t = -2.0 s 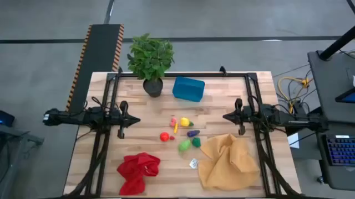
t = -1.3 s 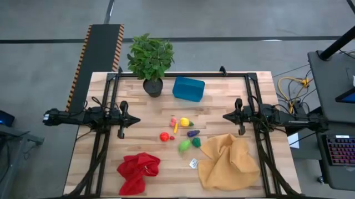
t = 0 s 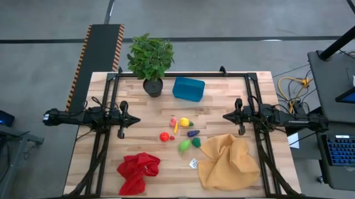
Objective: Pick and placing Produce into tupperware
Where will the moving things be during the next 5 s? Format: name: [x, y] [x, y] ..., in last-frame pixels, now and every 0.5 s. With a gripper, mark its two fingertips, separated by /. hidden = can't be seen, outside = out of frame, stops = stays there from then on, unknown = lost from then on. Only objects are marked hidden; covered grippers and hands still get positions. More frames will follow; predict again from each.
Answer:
robot's left gripper: [140, 121]/[140, 121] [140, 121]/[140, 121] [140, 121]/[140, 121] [140, 121]/[140, 121] [140, 120]/[140, 120] [140, 111]/[140, 113] [141, 104]/[143, 110] [144, 105]/[145, 110] stops
robot's right gripper: [223, 116]/[223, 116] [223, 116]/[223, 116] [223, 116]/[223, 116] [223, 116]/[223, 116] [223, 116]/[223, 116] [224, 106]/[225, 104] [214, 104]/[215, 97] [199, 107]/[201, 101] [188, 118]/[189, 108] [184, 125]/[185, 115] [184, 127]/[184, 118]

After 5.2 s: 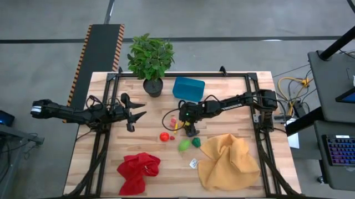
yellow toy pineapple: [186, 122] [186, 122] [186, 122] hidden hidden hidden hidden [193, 92] [196, 82] [189, 82] [185, 83]
robot's right gripper: [183, 127]/[183, 118] [183, 128]/[183, 120] [183, 127]/[183, 120] [183, 126]/[183, 120] [182, 122]/[183, 116] [187, 120]/[188, 114] [188, 111]/[189, 104] [189, 95]/[192, 90] [193, 85]/[196, 80] [185, 85]/[188, 80] [180, 86]/[183, 82]

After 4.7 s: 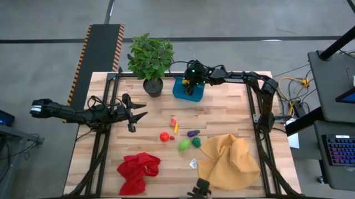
yellow toy pineapple: [186, 82] [185, 83] [184, 83] [183, 82] [183, 82] [186, 84] [191, 86] stops
robot's right gripper: [183, 86]/[185, 81] [180, 86]/[182, 82] [181, 86]/[183, 81] [179, 85]/[181, 80] [179, 85]/[181, 79] [178, 85]/[181, 79] [180, 84]/[183, 78] [194, 84]/[196, 78] [206, 86]/[209, 78] [216, 97]/[219, 89] [210, 108]/[211, 100]

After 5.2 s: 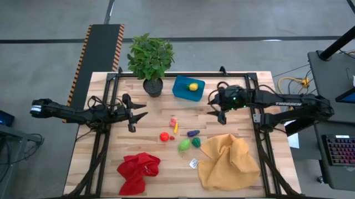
robot's right gripper: [207, 113]/[207, 105] [199, 127]/[197, 115] [192, 131]/[192, 121] [191, 137]/[189, 127] [190, 138]/[188, 127] [190, 139]/[188, 129] [191, 139]/[189, 129] [189, 136]/[189, 131] [189, 133]/[189, 128] [182, 118]/[182, 114] [186, 93]/[187, 89]

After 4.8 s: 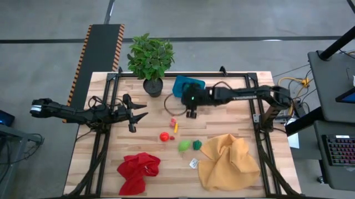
robot's right gripper: [184, 103]/[184, 99] [190, 83]/[191, 80] [191, 82]/[193, 79] [192, 84]/[193, 81] [194, 83]/[195, 81] [193, 84]/[196, 80] [193, 84]/[196, 79] [196, 86]/[198, 80] [200, 97]/[201, 90] [206, 122]/[205, 115] [204, 138]/[202, 131]

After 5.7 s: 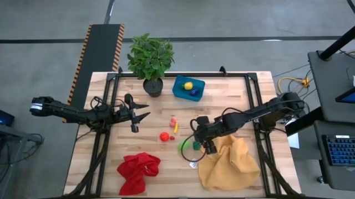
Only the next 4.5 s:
robot's right gripper: [199, 143]/[197, 136] [198, 147]/[194, 134] [198, 150]/[193, 136] [198, 150]/[193, 137] [197, 152]/[192, 139] [196, 153]/[192, 141] [196, 152]/[192, 139] [196, 149]/[193, 141] [196, 149]/[193, 141] [195, 139]/[194, 131]

